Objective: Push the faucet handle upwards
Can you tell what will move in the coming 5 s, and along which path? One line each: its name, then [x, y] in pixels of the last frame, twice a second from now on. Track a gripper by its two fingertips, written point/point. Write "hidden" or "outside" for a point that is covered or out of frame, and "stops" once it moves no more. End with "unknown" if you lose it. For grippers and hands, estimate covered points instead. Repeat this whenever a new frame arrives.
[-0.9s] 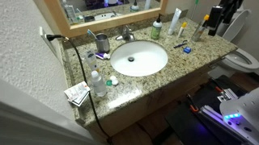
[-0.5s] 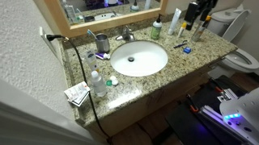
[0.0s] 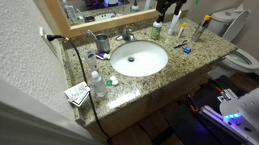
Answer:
gripper: [175, 14]/[162, 20] [167, 30]/[156, 36] [155, 31]/[144, 36] [144, 31]/[132, 34] [141, 30]/[130, 33] [138, 29]/[126, 31] [133, 31]/[126, 32] [131, 31]/[127, 31] [130, 30]/[127, 30] [130, 26]/[127, 26] [130, 12]/[126, 9]

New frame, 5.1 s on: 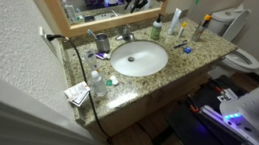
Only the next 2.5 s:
gripper: [131, 12]/[126, 9] [142, 23]/[130, 22] [140, 28]/[128, 29] [137, 27]/[126, 28] [132, 27]/[127, 27] [130, 26]/[127, 26]

